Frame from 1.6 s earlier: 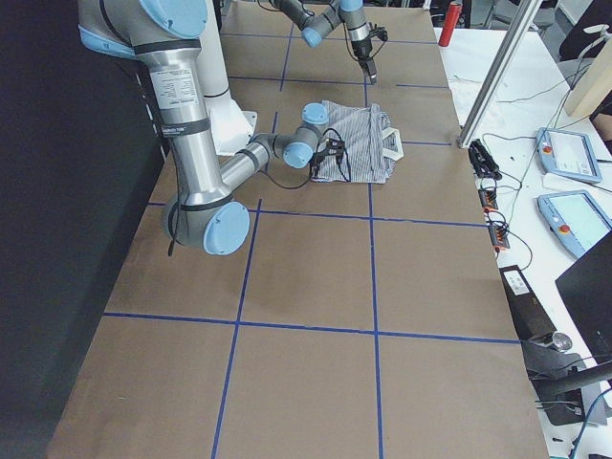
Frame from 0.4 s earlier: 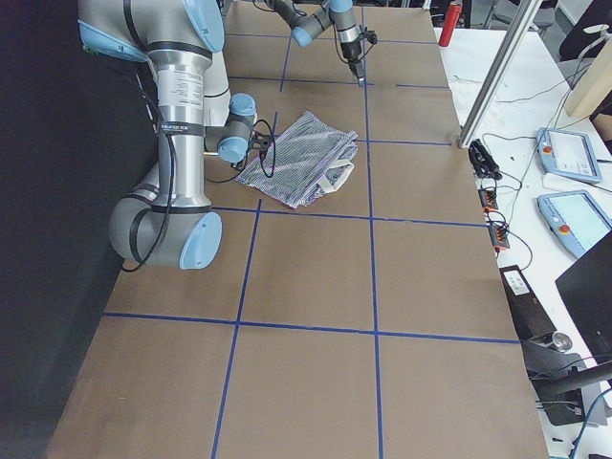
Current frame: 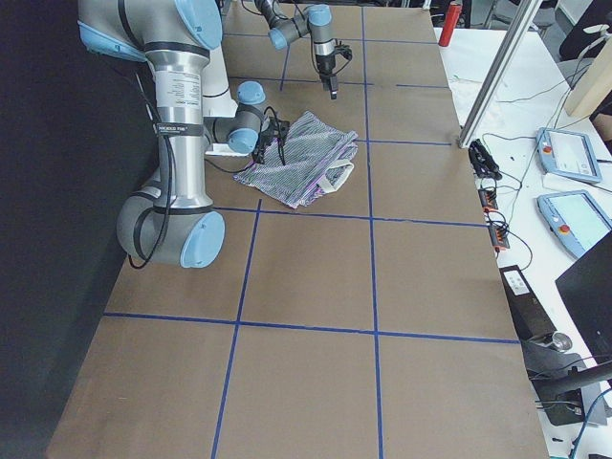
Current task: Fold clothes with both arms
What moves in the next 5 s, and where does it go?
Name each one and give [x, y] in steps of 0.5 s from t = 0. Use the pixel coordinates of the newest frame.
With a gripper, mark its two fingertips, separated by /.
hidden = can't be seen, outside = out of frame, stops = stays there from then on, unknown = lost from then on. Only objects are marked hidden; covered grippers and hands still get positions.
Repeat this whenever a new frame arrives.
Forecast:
striped shirt with white collar: [301, 161] [301, 161] [301, 161] [302, 160] [303, 159] [305, 157] [314, 151] [332, 142] [340, 139] stops
robot's left gripper: [329, 92]/[335, 100] [301, 109]/[309, 117] [300, 110]/[308, 118] [302, 111]/[310, 119] [306, 116]/[307, 117] [313, 114]/[313, 114] [336, 106]/[336, 107] [373, 107]/[374, 107] [396, 115]/[396, 115] [403, 105]/[408, 110] [391, 88]/[396, 98]
robot's right gripper: [267, 148]/[262, 163] [285, 134]/[278, 154] [286, 133]/[280, 153] [286, 134]/[280, 154] [287, 135]/[280, 155] [287, 135]/[280, 155] [287, 135]/[280, 155] [288, 136]/[281, 155] [289, 136]/[282, 156] [297, 144]/[290, 163] [309, 141]/[304, 158]

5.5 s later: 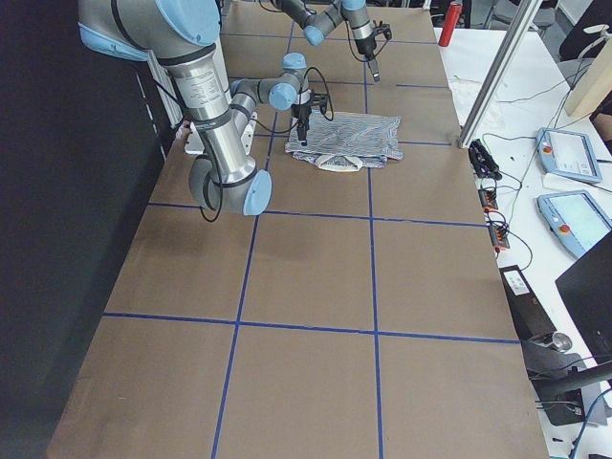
robot's right gripper: [307, 131]/[305, 146] [300, 138]/[298, 150] [298, 142]/[297, 153] [297, 146]/[297, 157] [299, 150]/[300, 160] [298, 166]/[299, 175] [308, 158]/[311, 168] [336, 142]/[340, 153] [337, 146]/[342, 157] [336, 152]/[341, 162] [342, 169]/[349, 179]

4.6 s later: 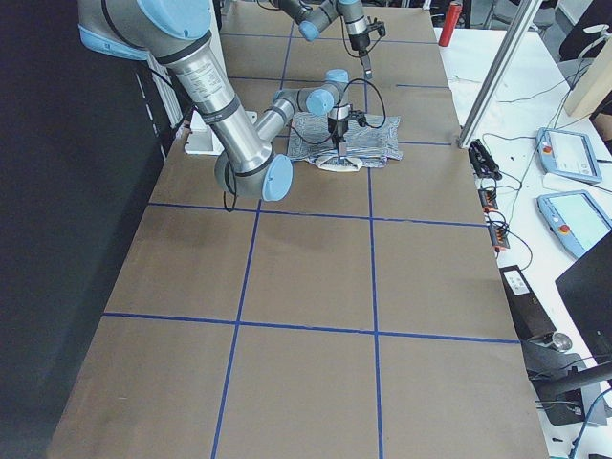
robot's left gripper: [368, 72]/[370, 80] [366, 73]/[369, 81] [366, 73]/[369, 81] [368, 70]/[371, 78] [370, 67]/[372, 75] [369, 67]/[372, 74] [369, 67]/[371, 75] [368, 67]/[371, 74] [368, 65]/[370, 73] [350, 74]/[356, 81] [313, 98]/[322, 106]
robot's right gripper: [336, 153]/[341, 164] [343, 172]/[350, 183] [356, 166]/[364, 177] [381, 147]/[389, 158] [374, 141]/[381, 151] [370, 148]/[378, 158] [371, 154]/[380, 163] [383, 166]/[393, 175] [399, 168]/[410, 181] [382, 150]/[388, 166] [350, 142]/[352, 160]

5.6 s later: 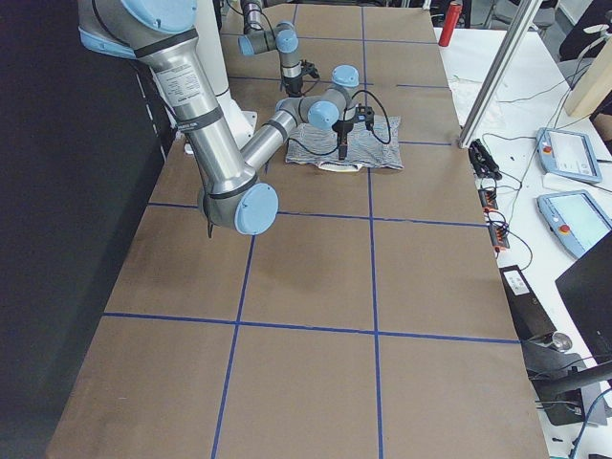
robot's right gripper: [340, 142]/[341, 160] [339, 142]/[341, 159] [339, 142]/[340, 160] [339, 142]/[340, 160] [339, 142]/[341, 160] [339, 143]/[341, 160] [339, 143]/[340, 161] [339, 143]/[340, 160] [333, 138]/[330, 155] [314, 129]/[304, 144] [300, 136]/[286, 149]

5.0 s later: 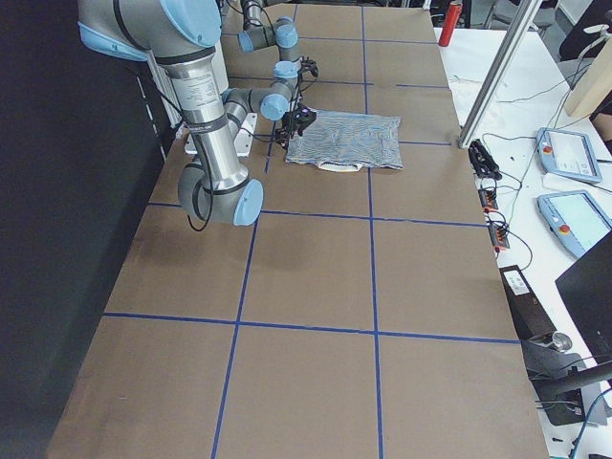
robot's right gripper: [300, 137]/[286, 149] [299, 143]/[285, 154] [302, 145]/[288, 157] [303, 146]/[289, 158] [303, 148]/[290, 160] [303, 152]/[294, 160] [301, 155]/[300, 157] [301, 154]/[301, 154] [301, 146]/[301, 146] [298, 149]/[297, 149] [306, 151]/[300, 157]

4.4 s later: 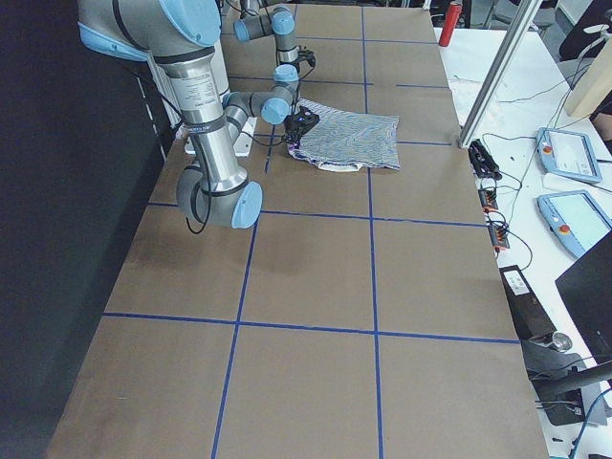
robot's left gripper: [296, 102]/[297, 102] [296, 102]/[296, 102] [296, 102]/[296, 102] [296, 101]/[296, 101] [296, 100]/[296, 100] [295, 100]/[296, 100] [294, 99]/[294, 99] [277, 95]/[277, 96] [274, 92]/[274, 92] [305, 84]/[305, 84] [317, 89]/[317, 89]
robot's right gripper: [298, 148]/[298, 149] [305, 151]/[300, 156] [310, 150]/[299, 163] [308, 152]/[296, 164] [305, 156]/[299, 163] [303, 157]/[303, 158] [303, 148]/[302, 148] [292, 144]/[291, 144] [286, 143]/[286, 143] [313, 140]/[313, 140] [330, 139]/[330, 139]

